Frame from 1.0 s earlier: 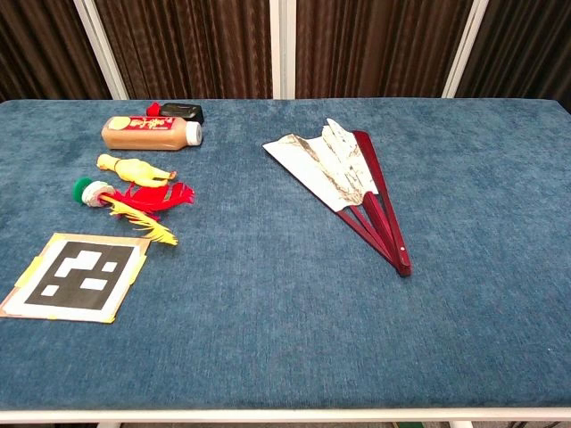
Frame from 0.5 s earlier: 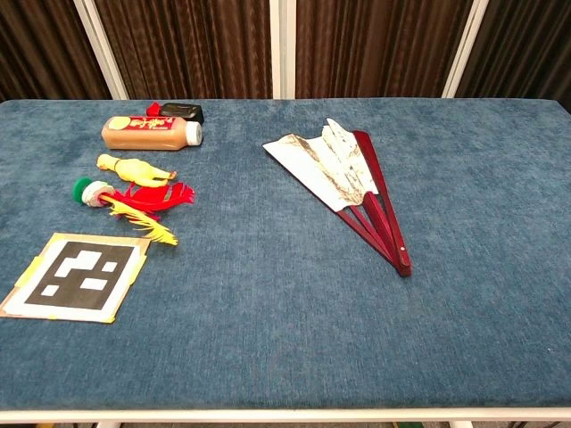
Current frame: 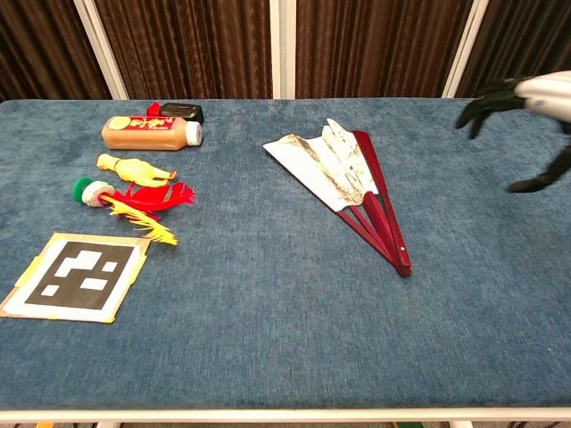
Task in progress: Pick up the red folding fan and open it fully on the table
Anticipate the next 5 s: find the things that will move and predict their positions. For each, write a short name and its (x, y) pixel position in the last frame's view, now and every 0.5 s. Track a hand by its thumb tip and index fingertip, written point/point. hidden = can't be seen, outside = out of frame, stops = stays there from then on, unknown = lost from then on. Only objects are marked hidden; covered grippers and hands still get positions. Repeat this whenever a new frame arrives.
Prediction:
red folding fan: (344, 181) (344, 181) (342, 182) (339, 179) (345, 143) (375, 89) (352, 41) (315, 25) (292, 27) (275, 38) (262, 49)
left robot hand: outside outside outside outside outside outside (115, 45)/(130, 7) (182, 46)/(194, 8) (235, 63)/(225, 16) (251, 64)/(221, 30) (244, 65)/(209, 44)
right robot hand: (509, 188)/(471, 137) (419, 194)/(387, 157) (385, 200)/(356, 173) (373, 191)/(347, 174) (373, 135)/(359, 128) (366, 61)/(359, 29) outside outside outside outside outside

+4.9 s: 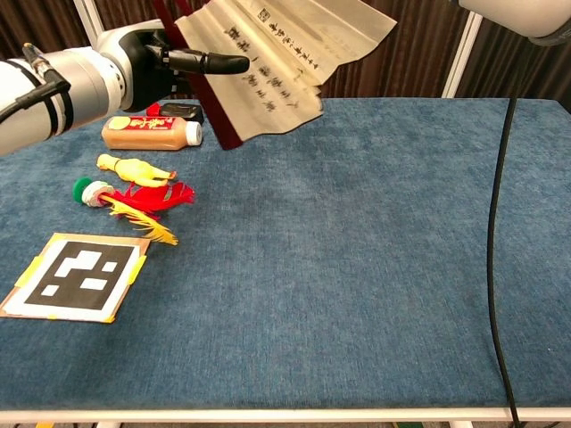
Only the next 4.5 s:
red folding fan: (263, 48) (255, 51) (257, 58) (263, 67) (276, 71) (290, 66) (323, 95) (351, 120) (389, 166) (385, 189)
left robot hand: (247, 64)/(211, 43) (234, 66)/(201, 46) (206, 88)/(178, 58) (176, 103)/(156, 66) (149, 100)/(142, 63) (150, 94)/(146, 59) (159, 134)/(177, 69) (160, 150)/(189, 57) (146, 136)/(172, 37) (111, 116)/(127, 12)
right robot hand: outside outside outside outside (370, 3)/(375, 0) (385, 16)/(382, 0) (401, 62)/(385, 49) (443, 107)/(416, 83) (537, 172)/(474, 105) (567, 156)/(480, 117)

